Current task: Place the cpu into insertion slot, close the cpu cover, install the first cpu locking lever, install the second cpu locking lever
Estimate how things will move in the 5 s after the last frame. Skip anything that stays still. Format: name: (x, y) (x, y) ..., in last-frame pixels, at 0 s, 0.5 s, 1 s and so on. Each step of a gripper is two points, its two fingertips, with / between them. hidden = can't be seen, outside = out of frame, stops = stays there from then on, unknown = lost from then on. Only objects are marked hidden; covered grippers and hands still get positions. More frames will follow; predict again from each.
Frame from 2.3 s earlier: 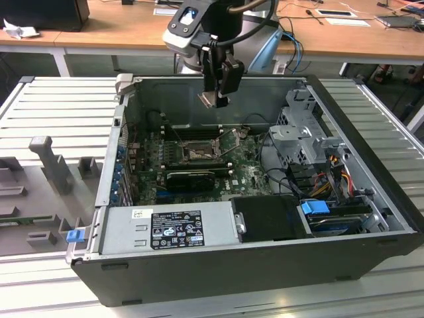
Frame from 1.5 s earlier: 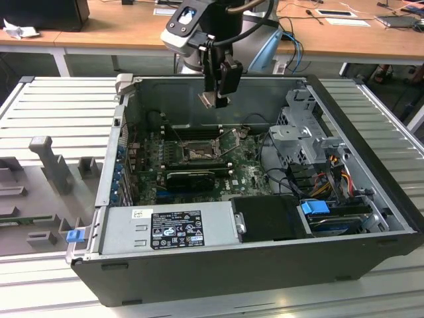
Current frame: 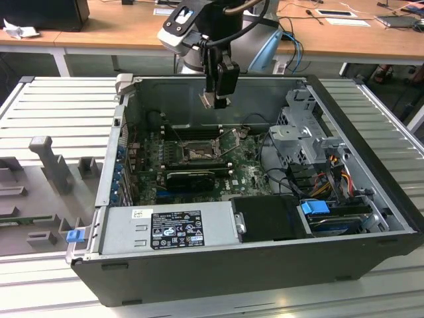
square silver CPU: (215, 99) (215, 100) (215, 103) (215, 106) (215, 109) (215, 112) (214, 114) (214, 117) (213, 121) (213, 124) (212, 128)
gripper: (219, 109)/(213, 95) (219, 110)/(213, 96) (218, 112)/(214, 98) (218, 115)/(213, 101) (217, 119)/(213, 105) (217, 121)/(213, 107) (216, 124)/(214, 110) (216, 126)/(213, 112) (215, 128)/(213, 114) (215, 133)/(213, 119) (214, 138)/(212, 123)

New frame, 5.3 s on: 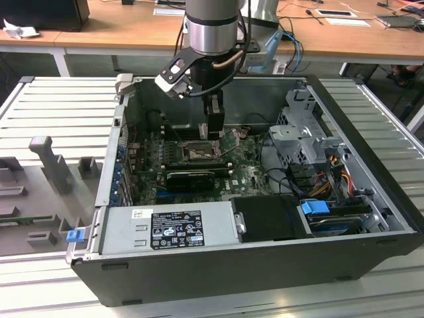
square silver CPU: (211, 131) (209, 135) (208, 139) (207, 142) (205, 143) (204, 144) (203, 145) (202, 146) stops
gripper: (213, 140)/(211, 126) (210, 144)/(208, 130) (209, 148)/(207, 134) (207, 151)/(206, 137) (206, 151)/(204, 137) (205, 151)/(203, 138) (203, 152)/(202, 139) (202, 153)/(201, 140) (201, 155)/(200, 142) stops

